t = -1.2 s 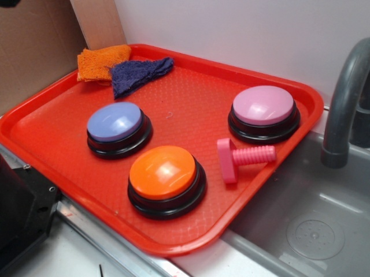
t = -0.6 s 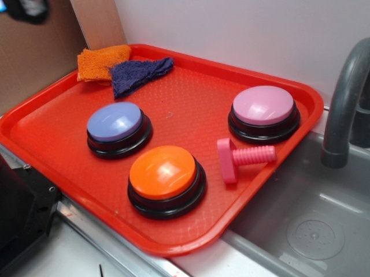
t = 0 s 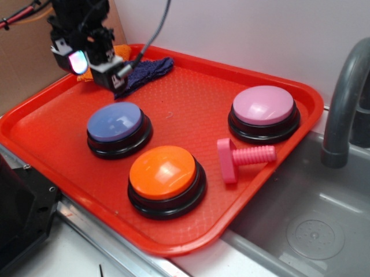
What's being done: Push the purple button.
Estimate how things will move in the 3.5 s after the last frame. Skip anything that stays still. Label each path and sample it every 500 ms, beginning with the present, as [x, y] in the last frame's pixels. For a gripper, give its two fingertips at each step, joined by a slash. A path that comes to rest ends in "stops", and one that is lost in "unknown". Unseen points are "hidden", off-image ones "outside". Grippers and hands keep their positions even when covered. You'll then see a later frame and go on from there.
robot's right gripper: [86, 72]/[119, 84] [101, 96]/[124, 116] [106, 103]/[128, 125] [107, 109]/[128, 132] [104, 106]/[125, 129] [88, 87]/[109, 110] [83, 82]/[104, 104] [72, 66]/[94, 87]

